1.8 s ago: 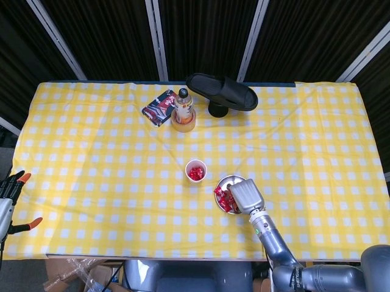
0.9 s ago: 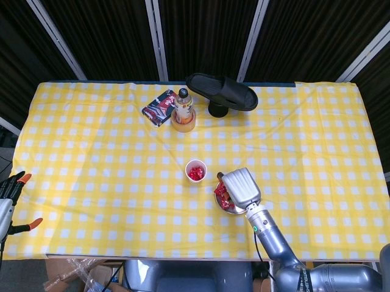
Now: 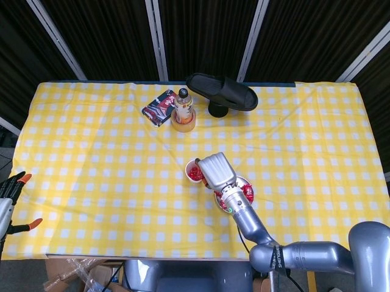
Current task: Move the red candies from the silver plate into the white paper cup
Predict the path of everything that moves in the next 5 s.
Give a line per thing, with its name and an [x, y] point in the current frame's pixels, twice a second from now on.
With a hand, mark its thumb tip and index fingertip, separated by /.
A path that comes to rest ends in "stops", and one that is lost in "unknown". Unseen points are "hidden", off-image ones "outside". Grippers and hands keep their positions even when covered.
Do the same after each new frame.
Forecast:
right robot hand: [202, 176]/[198, 167] [197, 177]/[192, 168] [195, 177]/[190, 166] [198, 178]/[190, 161] [208, 185]/[199, 164] [235, 198]/[225, 171] [245, 203]/[238, 181] [243, 205]/[236, 184] [243, 205]/[236, 186] [244, 204]/[239, 191] [242, 207]/[236, 193]

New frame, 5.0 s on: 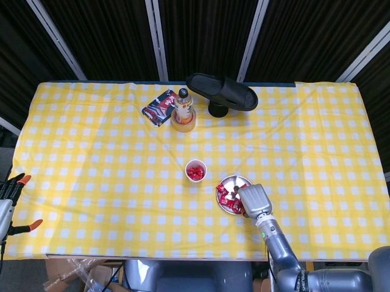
red wrapped candy: [242, 197] [240, 196] [241, 197] [243, 197] [245, 200] [243, 198] [238, 194] [222, 181] [203, 175] [195, 174] [195, 174]
right robot hand: [242, 207]/[236, 193] [242, 205]/[238, 193] [242, 204]/[238, 191] [245, 203]/[241, 191] [247, 204]/[243, 194] [245, 203]/[241, 193] [240, 199]/[235, 188] [222, 185]/[218, 175] [205, 178]/[200, 169] [197, 178]/[192, 169] [197, 180]/[189, 164]

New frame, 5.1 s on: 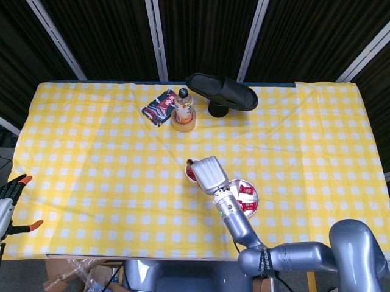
red wrapped candy: [238, 207] hidden hidden [238, 207] [238, 207] [238, 207] [238, 207] [238, 206] [235, 202] [219, 186] [203, 177]
right robot hand: [197, 181]/[189, 163] [211, 192]/[202, 170] [232, 208]/[223, 186] [238, 211]/[232, 191] [239, 211]/[232, 195] [239, 212]/[233, 198] [240, 211]/[234, 199] [240, 210]/[236, 201] [236, 206]/[232, 196] [221, 190]/[216, 180] [205, 182]/[199, 171]

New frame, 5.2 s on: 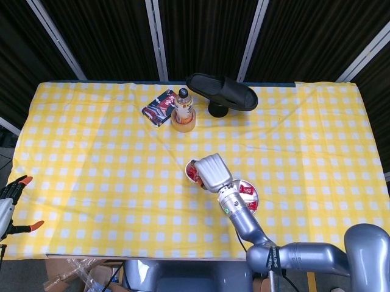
right robot hand: [199, 179]/[194, 169] [199, 178]/[192, 162] [201, 178]/[192, 157] [214, 193]/[205, 171] [231, 205]/[223, 183] [242, 210]/[236, 193] [247, 210]/[243, 196] [249, 210]/[245, 198] [250, 210]/[246, 200] [249, 210]/[246, 201] [246, 208]/[243, 198]

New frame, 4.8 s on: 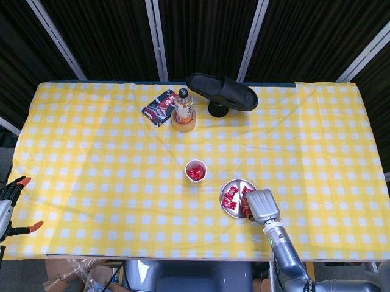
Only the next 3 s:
red wrapped candy: [246, 205] [240, 200] [223, 182] [205, 172] [198, 171] stops
right robot hand: [248, 210]/[245, 200] [241, 205]/[239, 195] [225, 187]/[222, 176] [206, 176]/[203, 166] [200, 175]/[196, 164] [199, 175]/[193, 160] [203, 179]/[197, 161]

